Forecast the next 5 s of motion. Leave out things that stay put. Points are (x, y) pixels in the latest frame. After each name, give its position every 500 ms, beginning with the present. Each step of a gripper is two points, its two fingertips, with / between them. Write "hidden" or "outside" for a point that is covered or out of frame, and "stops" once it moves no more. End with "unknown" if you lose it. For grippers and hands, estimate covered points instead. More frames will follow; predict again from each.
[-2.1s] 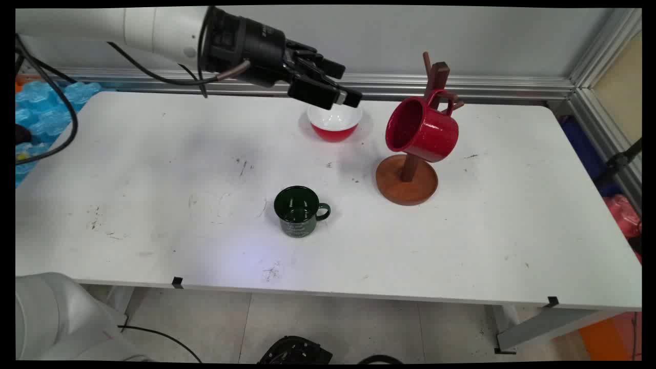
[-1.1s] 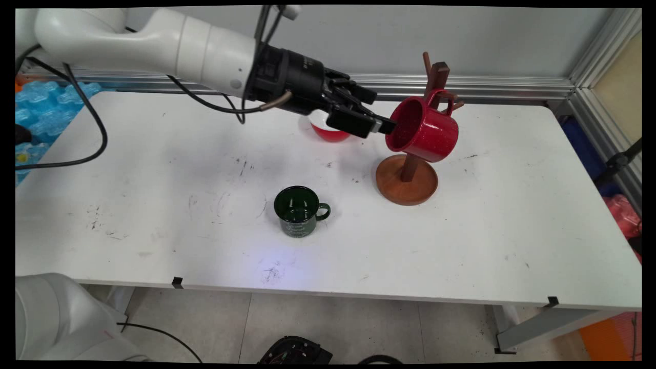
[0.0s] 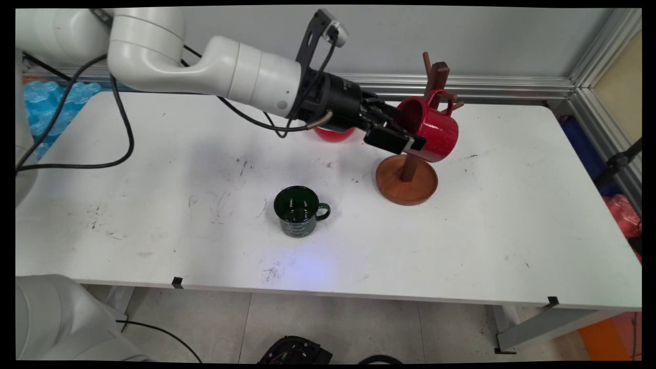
red mug: (423, 127) (425, 126) (433, 122) (443, 117) (454, 100) (457, 94) (452, 101) (447, 109) (447, 111) stops
wooden mug tree: (418, 140) (419, 140) (425, 137) (422, 138) (430, 137) (433, 134) (432, 137) stops
black two-finger gripper: (423, 144)/(403, 116) (432, 139)/(416, 120) (433, 131)/(427, 124) (441, 125)/(435, 120) (452, 107)/(446, 102) (455, 100)/(450, 96) (449, 108)/(444, 104) (444, 116)/(438, 111) stops

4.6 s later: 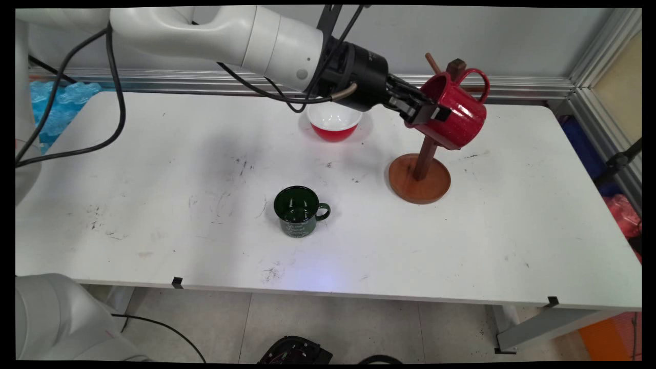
red mug: (450, 111) (449, 117) (443, 122) (422, 127) (396, 130) (372, 129) (351, 131) (335, 132) (325, 130) (317, 131) (311, 136)
black two-finger gripper: (448, 115)/(443, 110) (447, 121)/(442, 116) (441, 127)/(436, 122) (419, 130)/(414, 125) (391, 134)/(387, 128) (366, 135)/(362, 130) (346, 137)/(342, 132) (328, 139)/(325, 134) (318, 138)/(315, 133) (310, 141)/(307, 136) (304, 146)/(301, 141)

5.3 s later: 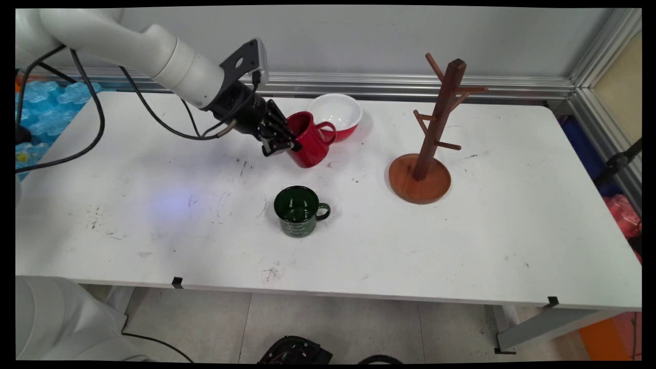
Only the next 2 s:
red mug: (308, 138) (300, 146) (296, 152) (294, 155) (293, 159)
black two-finger gripper: (300, 149)/(297, 144) (293, 156)/(291, 150) (289, 161)/(286, 156) (287, 164)/(284, 158) (286, 172)/(284, 152)

